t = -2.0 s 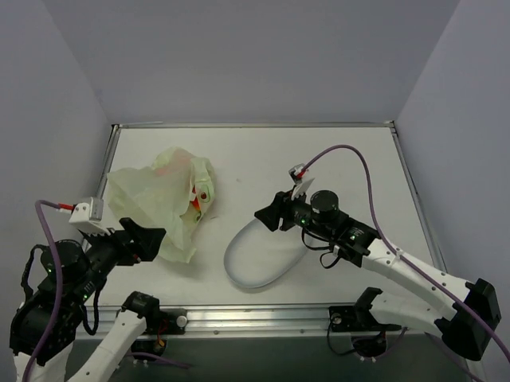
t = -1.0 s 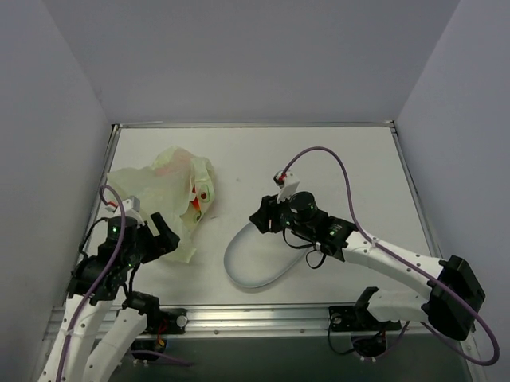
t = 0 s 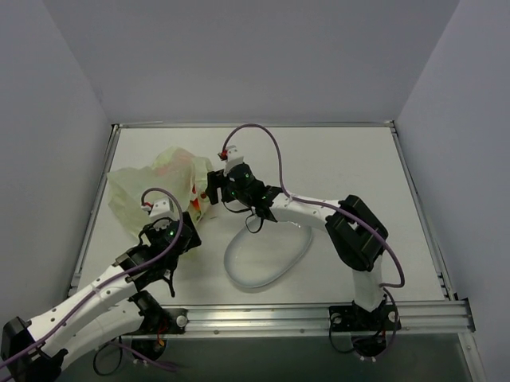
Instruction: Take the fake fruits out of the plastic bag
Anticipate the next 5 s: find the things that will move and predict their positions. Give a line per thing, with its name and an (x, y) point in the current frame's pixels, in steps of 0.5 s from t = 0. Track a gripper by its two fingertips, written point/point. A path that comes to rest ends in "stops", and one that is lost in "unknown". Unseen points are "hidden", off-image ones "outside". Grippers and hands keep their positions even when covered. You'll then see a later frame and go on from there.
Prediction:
pale green plastic bag: (163, 201) (163, 199) (174, 199) (185, 204) (185, 204) stops
red pear-shaped fruit: (196, 201) (199, 199) (209, 199) (221, 204) (222, 205) (222, 205) (222, 206) (231, 210) (259, 227) (270, 236) (271, 241)
watermelon slice: hidden (194, 180) hidden (207, 195) stops
yellow banana: hidden hidden (177, 205) (183, 212) stops
robot's left gripper: (176, 236)/(195, 229) (186, 226)/(186, 226) (176, 208)/(176, 208) (182, 228)/(182, 228) (188, 235)/(188, 235) (191, 233)/(191, 233) (191, 233)/(191, 233) (190, 228)/(190, 228) (185, 222)/(185, 222) (182, 225)/(182, 225) (180, 225)/(180, 225)
robot's right gripper: (206, 191)/(222, 185) (207, 186)/(207, 186) (244, 187)/(244, 187) (244, 193)/(251, 190) (215, 211)/(228, 205) (211, 203)/(228, 197) (212, 203)/(226, 198) (226, 214)/(238, 207) (256, 230)/(270, 224) (260, 228)/(275, 224) (263, 217)/(279, 213)

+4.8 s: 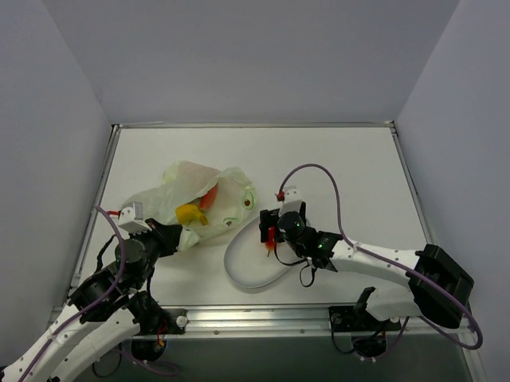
watermelon slice: (207, 195) (207, 195) (207, 196) (207, 197) (211, 195) (207, 182) (201, 209) (239, 225) (254, 241) (257, 253) (257, 254)
robot's left gripper: (181, 225)/(181, 225) (176, 228)/(176, 228) (166, 237)/(166, 237) (179, 238)/(179, 238) (179, 238)/(179, 238) (183, 241)/(183, 241) (184, 224)/(184, 224) (181, 222)/(181, 222) (178, 226)/(178, 226) (176, 230)/(176, 230) (167, 238)/(167, 238)
robot's right gripper: (260, 225)/(282, 220) (248, 209)/(249, 209) (205, 207)/(208, 206) (199, 200)/(217, 196) (209, 197)/(214, 196) (204, 184)/(209, 184) (203, 225)/(207, 224) (246, 233)/(250, 231) (256, 259)/(260, 257) (242, 240)/(252, 235) (204, 212)/(206, 211)

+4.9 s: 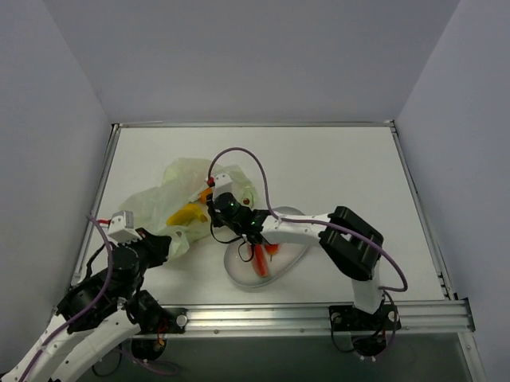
pale green plastic bag: (185, 205) (180, 213) (178, 214) (177, 215) (177, 215) (178, 214) (182, 213) stops
red-orange mango: (203, 193) (204, 204) hidden hidden hidden (196, 203) (192, 220) (211, 218) (259, 216) (290, 220) (288, 231)
yellow banana: (182, 216) (171, 229) (175, 226) (177, 225) (177, 224) (177, 224) hidden (178, 223) stops
robot's left gripper: (170, 237)/(170, 237) (162, 243)/(162, 243) (168, 242)/(168, 242) (170, 239)/(170, 239) (175, 238)/(175, 238) (180, 234)/(180, 234) (184, 224)/(184, 224) (183, 222)/(183, 222) (182, 222)/(182, 222) (181, 224)/(181, 224) (173, 229)/(173, 229)
robot's right gripper: (207, 212)/(208, 211) (187, 245)/(195, 239) (187, 204)/(197, 199) (188, 207)/(205, 198) (191, 201)/(207, 193) (198, 210)/(208, 204) (195, 235)/(203, 228) (209, 235)/(216, 226) (270, 214)/(282, 211) (285, 230)/(297, 229) (280, 228)/(300, 225)

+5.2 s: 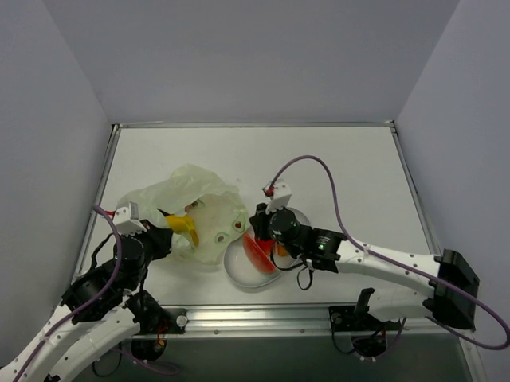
yellow banana: (177, 224) (175, 224) (175, 224) (173, 227) (183, 216) (212, 208) (259, 193) (293, 193) (284, 203) (280, 218) (279, 220)
robot's right gripper: (250, 219)/(253, 218) (193, 238)/(205, 232) (184, 242)/(196, 235) (193, 239)/(195, 237) (204, 225)/(207, 224) (239, 217)/(242, 216) (279, 207)/(282, 206) (313, 211)/(316, 211) (304, 218)/(306, 218) (290, 226)/(307, 227) (266, 219)/(267, 219)

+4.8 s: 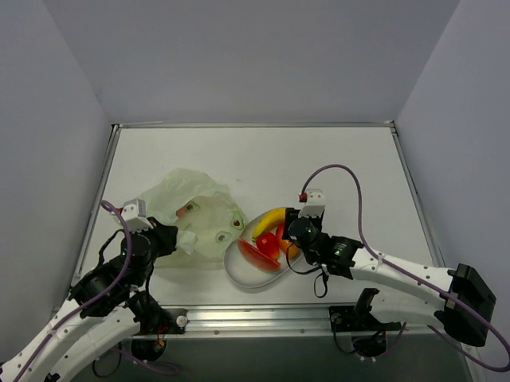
pale green plastic bag: (190, 219) (188, 219) (186, 217) (184, 217) (182, 224) (179, 227) (175, 226) (170, 225) stops
pink peach: (182, 208) (182, 208) hidden hidden hidden hidden hidden (199, 208) (199, 208) (199, 208) hidden
robot's left gripper: (177, 226)/(177, 226) (172, 226)/(173, 226) (163, 177)/(180, 172) (129, 202)/(153, 191) (129, 201)/(147, 187) (145, 207)/(148, 205) (145, 185)/(145, 185) (153, 187)/(153, 187) (148, 198)/(162, 184) (129, 209)/(154, 196) (150, 219)/(177, 214)
robot's right gripper: (285, 222)/(298, 222) (211, 222)/(212, 221) (196, 215)/(201, 213) (190, 222)/(196, 219) (195, 236)/(203, 231) (186, 218)/(200, 210) (195, 227)/(209, 218) (187, 219)/(204, 209) (191, 234)/(212, 221) (197, 235)/(213, 226) (203, 221)/(216, 214)

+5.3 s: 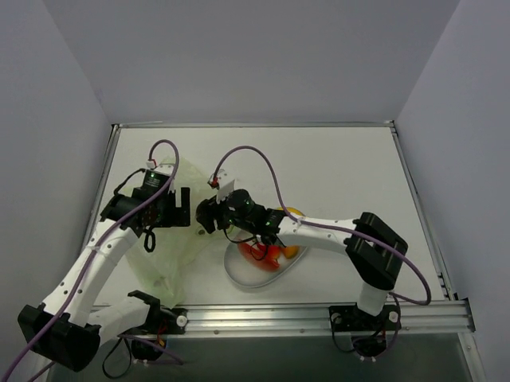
pale green plastic bag: (169, 226) (169, 226) (169, 226) (169, 226) (168, 223) (167, 221) (167, 220) (168, 220) (170, 222) (176, 225) (182, 228)
dark round fruit: (206, 212) (233, 235) (244, 250) (244, 267) stops
robot's left gripper: (160, 218)/(186, 217) (169, 208)/(169, 208) (174, 198)/(174, 198) (148, 205)/(170, 202) (163, 218)/(191, 222) (181, 227)/(201, 232) (186, 225)/(195, 227) (191, 215)/(191, 215) (192, 202)/(192, 202) (196, 197)/(196, 197) (201, 198)/(201, 198)
robot's right gripper: (199, 218)/(211, 210) (225, 242)/(236, 232) (238, 266)/(249, 255) (235, 276)/(246, 264) (225, 272)/(243, 254) (240, 260)/(257, 245) (244, 263)/(260, 248) (236, 263)/(238, 261) (197, 238)/(209, 230) (192, 218)/(214, 207) (181, 210)/(201, 200)

